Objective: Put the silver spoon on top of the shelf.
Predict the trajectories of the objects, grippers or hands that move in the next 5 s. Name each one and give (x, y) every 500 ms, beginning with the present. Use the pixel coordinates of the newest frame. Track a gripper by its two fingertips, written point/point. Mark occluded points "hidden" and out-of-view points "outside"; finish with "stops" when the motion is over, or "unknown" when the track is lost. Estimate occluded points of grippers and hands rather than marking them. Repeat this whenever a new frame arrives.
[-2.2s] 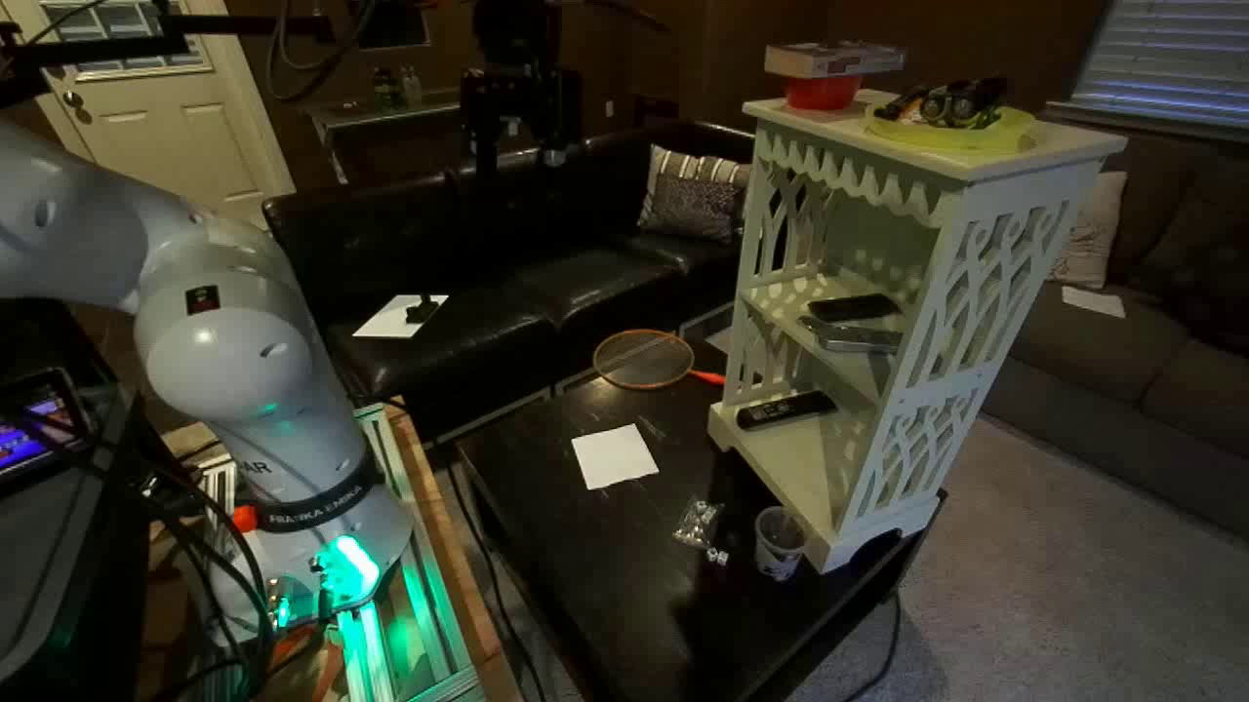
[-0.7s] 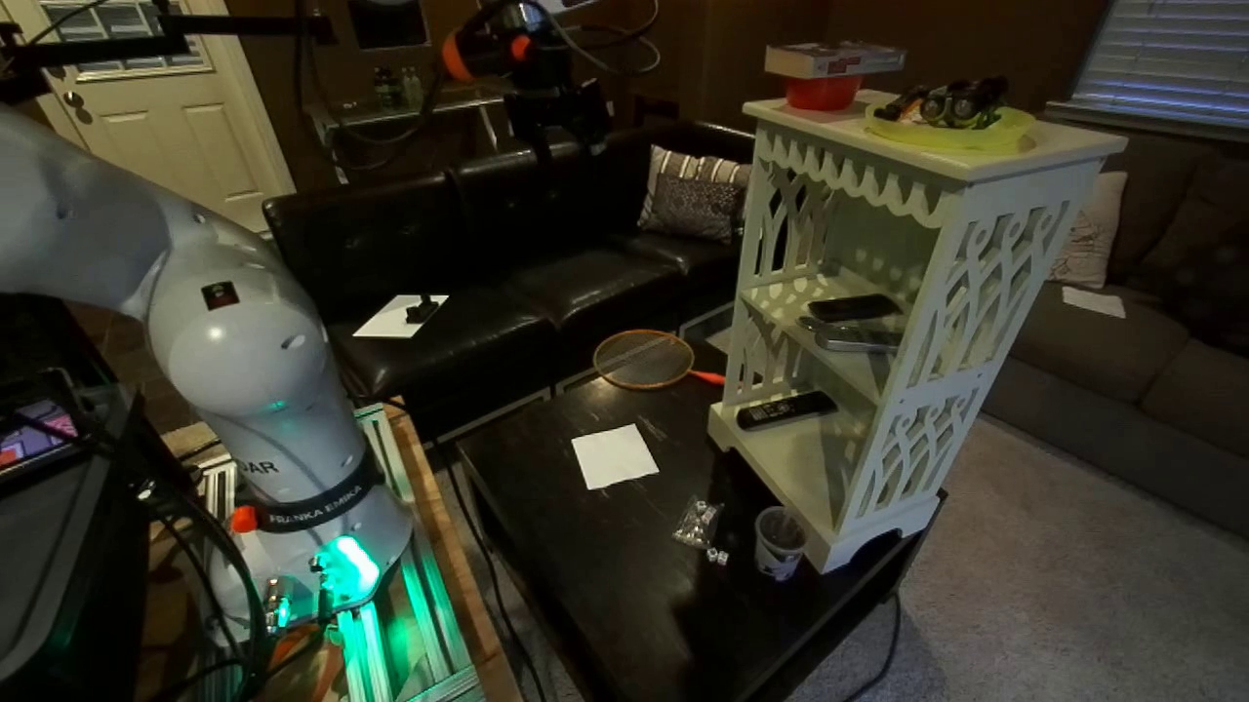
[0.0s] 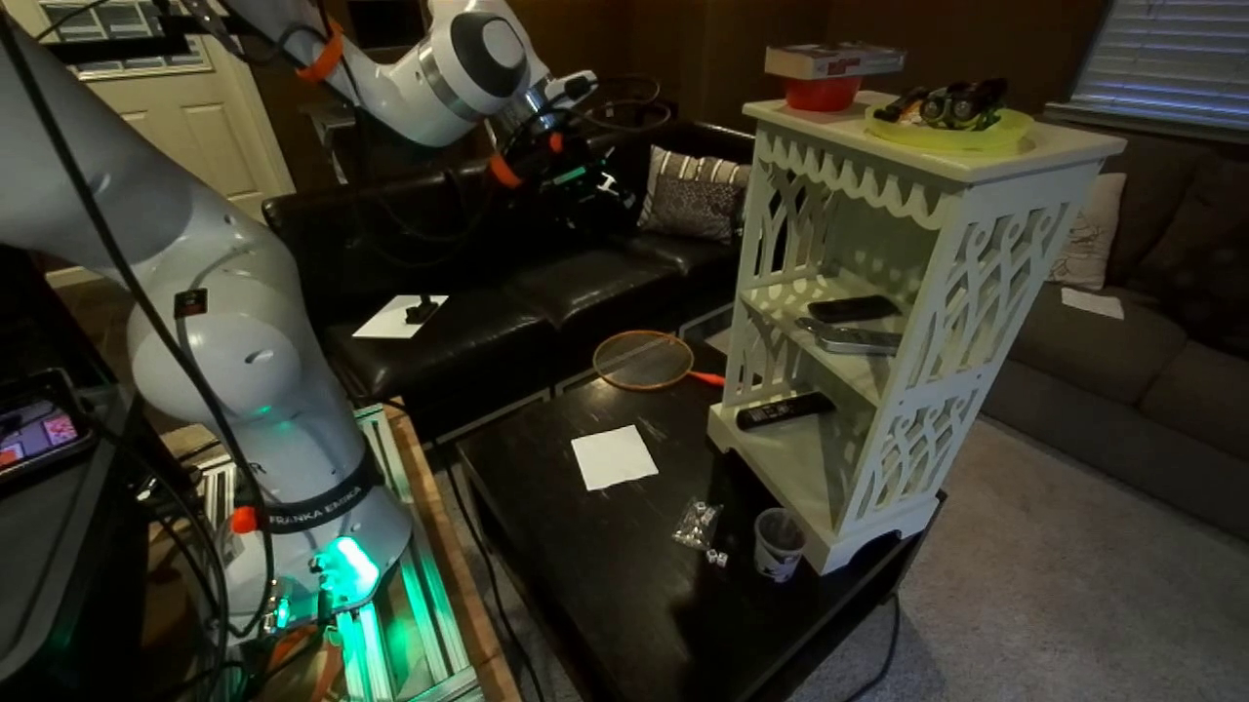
gripper: (637, 218)/(595, 233) (635, 213)/(593, 229) (612, 230)/(577, 244) (635, 223)/(605, 246) (641, 231)/(610, 252) (639, 249)/(607, 270) (676, 296)/(645, 318) (688, 318)/(655, 337) (688, 317)/(656, 336) (709, 323)/(677, 341) (776, 318)/(743, 338)

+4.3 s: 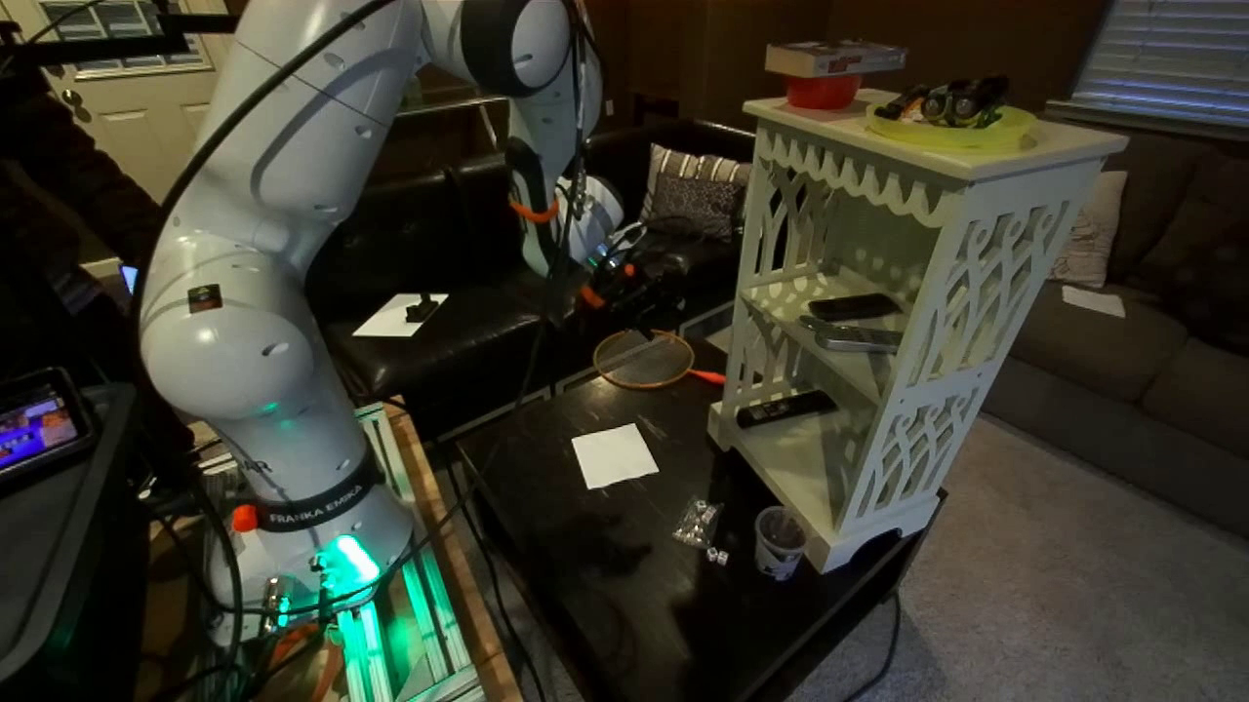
gripper: (689, 318)/(656, 337) (750, 324)/(719, 344) (788, 314)/(751, 332) (784, 314)/(744, 328) (801, 318)/(760, 332) (851, 326)/(799, 339) (822, 335)/(768, 339) (833, 308)/(781, 303) (867, 252)/(812, 252) (850, 267)/(796, 269) (827, 285)/(775, 286)

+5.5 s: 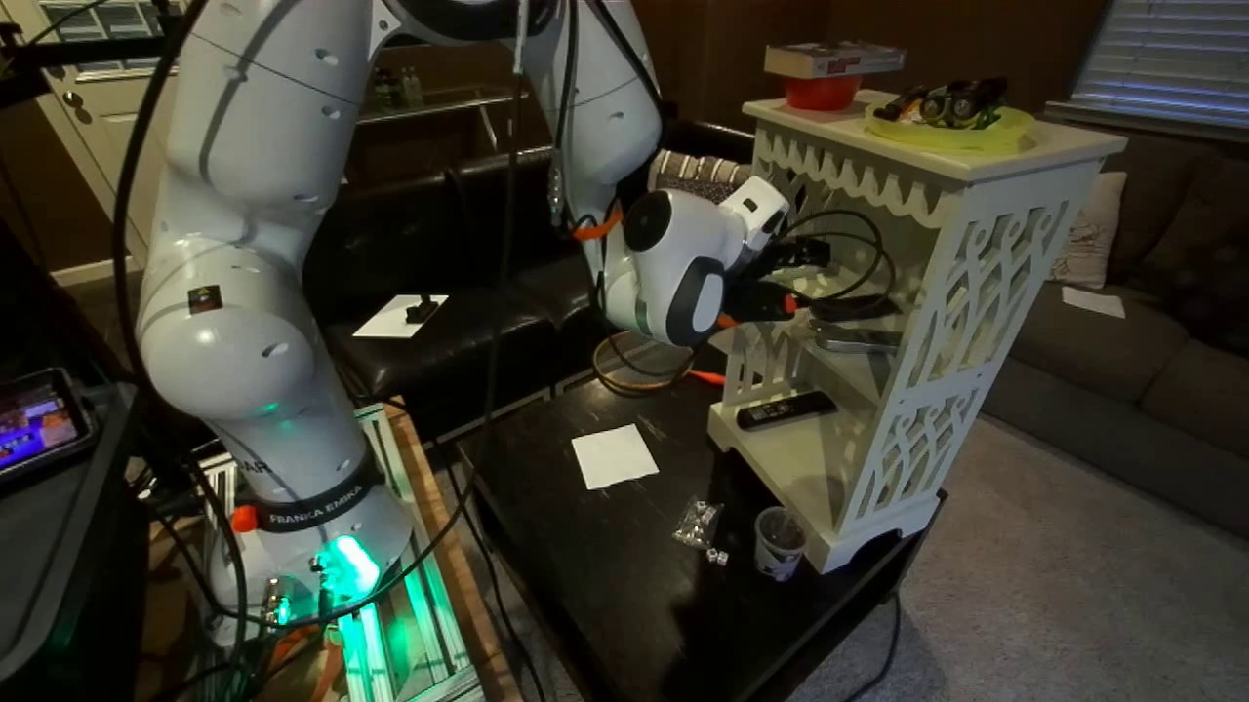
gripper: (823, 259)/(771, 266) (796, 253)/(749, 268) (782, 261)/(740, 285) (780, 293)/(741, 316) (790, 302)/(749, 323) (809, 297)/(764, 320) (820, 299)/(775, 322) (831, 302)/(785, 323) (836, 309)/(793, 327) (848, 307)/(805, 324) (846, 302)/(809, 316)

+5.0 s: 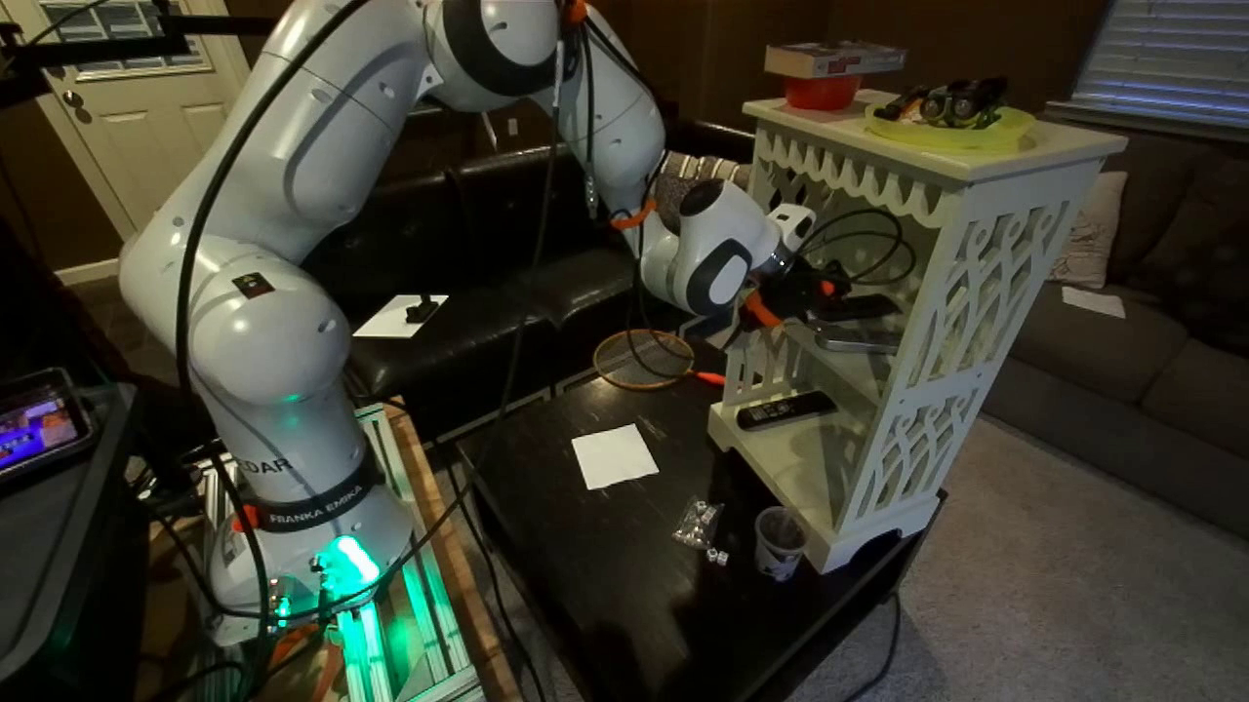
silver spoon: (845, 330) (846, 329) (848, 328) (850, 326) (865, 302) (881, 279) (875, 277) (843, 279) hidden hidden hidden
gripper: (846, 302)/(809, 316) (843, 308)/(811, 321) (842, 315)/(819, 326) (830, 322)/(825, 325) (851, 318)/(847, 320) (861, 297)/(856, 299) (839, 272)/(833, 274) (796, 282)/(790, 282) (774, 267)/(768, 267) (723, 199)/(717, 200) (687, 207)/(681, 208)

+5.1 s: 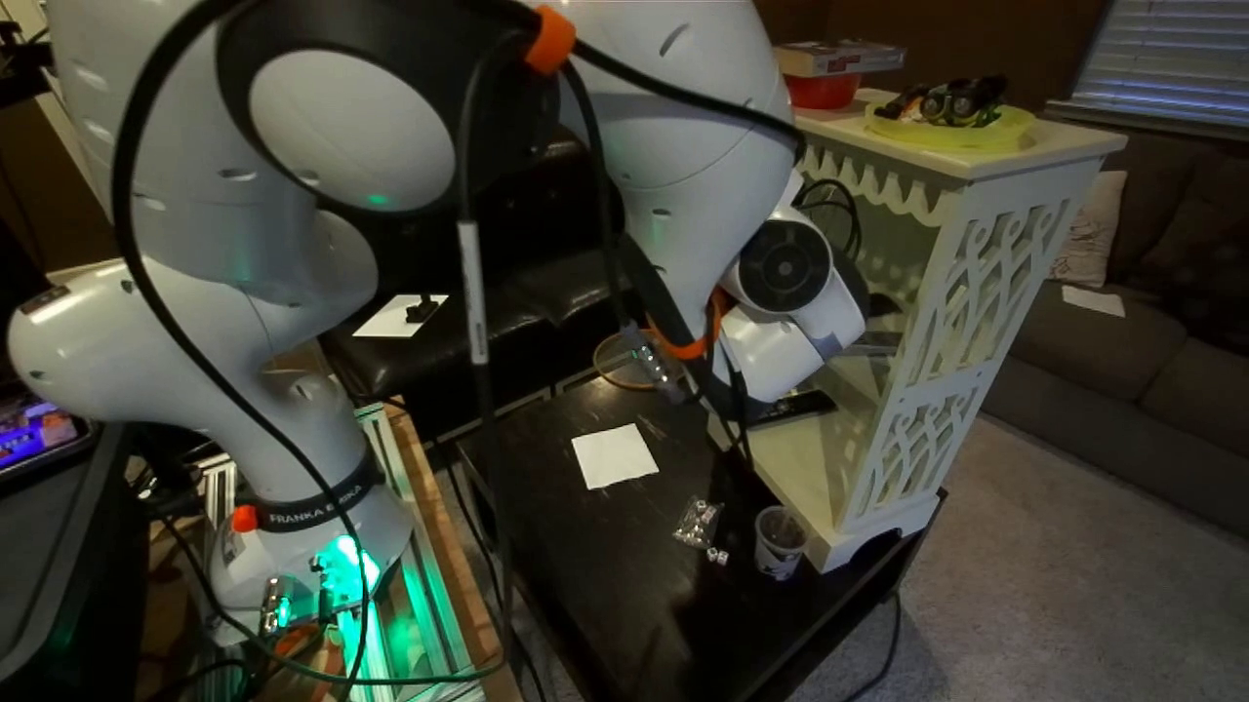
gripper: (687, 207)/(681, 208) (686, 203)/(679, 203) (686, 183)/(680, 184) (739, 165)/(732, 165) (743, 155)/(736, 156) (693, 110)/(685, 112) (729, 111)/(721, 113) (884, 117)/(875, 121) (1021, 50)/(1009, 55) (1056, 8)/(1044, 16) outside/(1065, 8)

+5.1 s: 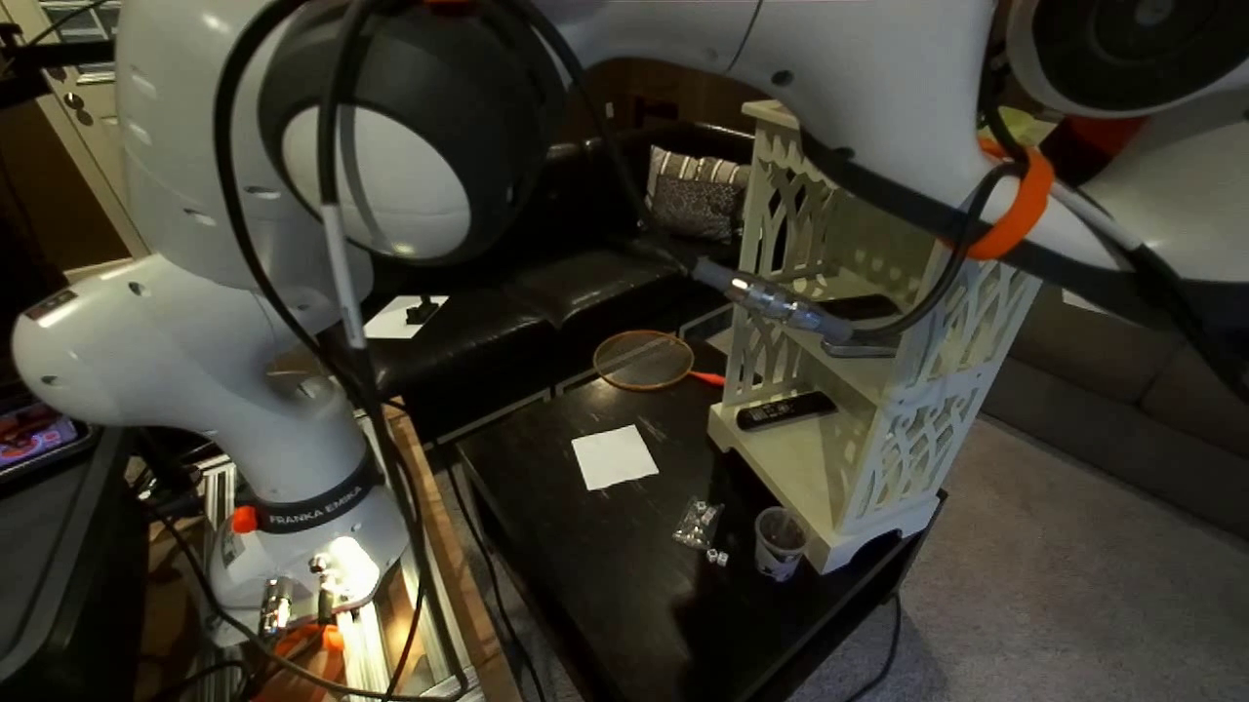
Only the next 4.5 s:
gripper: outside/(1065, 8) outside outside outside outside outside outside outside outside outside

